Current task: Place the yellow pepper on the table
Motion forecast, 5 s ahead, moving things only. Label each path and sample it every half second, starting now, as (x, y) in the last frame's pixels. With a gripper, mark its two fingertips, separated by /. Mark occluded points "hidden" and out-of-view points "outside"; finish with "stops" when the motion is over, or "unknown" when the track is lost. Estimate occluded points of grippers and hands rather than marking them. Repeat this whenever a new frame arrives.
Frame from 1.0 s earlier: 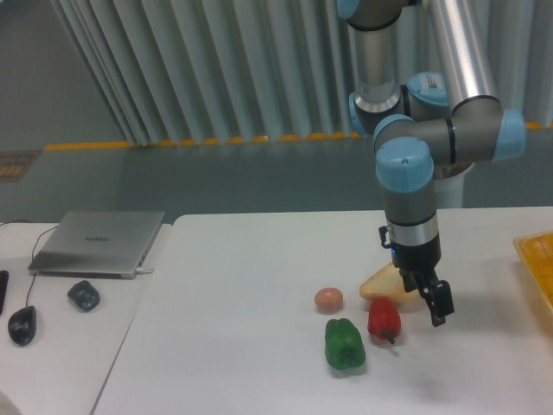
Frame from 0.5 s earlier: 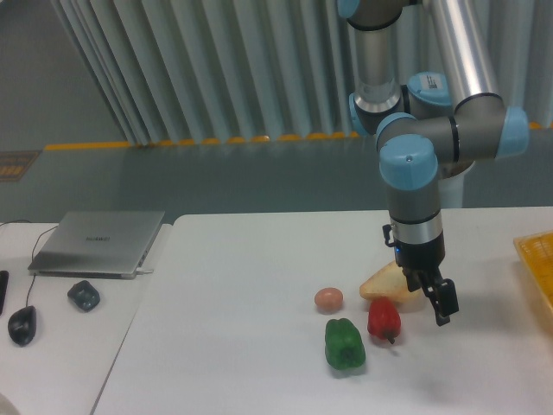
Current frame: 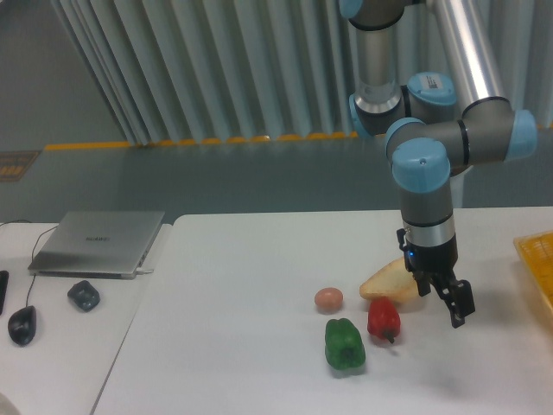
gripper: (457, 323)/(426, 295) (487, 325)/(452, 297) outside/(533, 293) outside outside outside outside outside outside outside outside

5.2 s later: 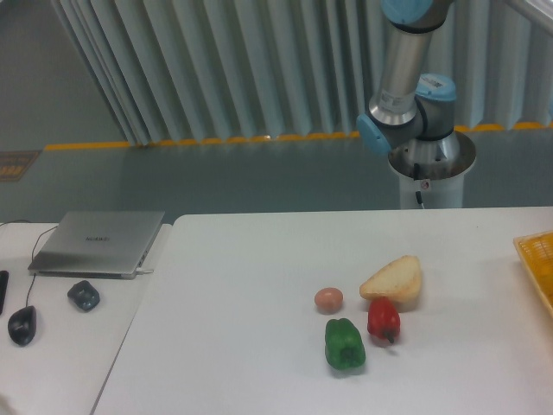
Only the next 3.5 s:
yellow bell pepper: hidden (542, 265) (489, 292) (461, 313) (450, 323) stops
gripper: outside (550, 275)/(534, 265) (488, 307)/(471, 299) (460, 333)/(443, 326) (459, 336)/(438, 327) (473, 338)/(427, 319) (482, 336)/(440, 312) (512, 315)/(478, 285)

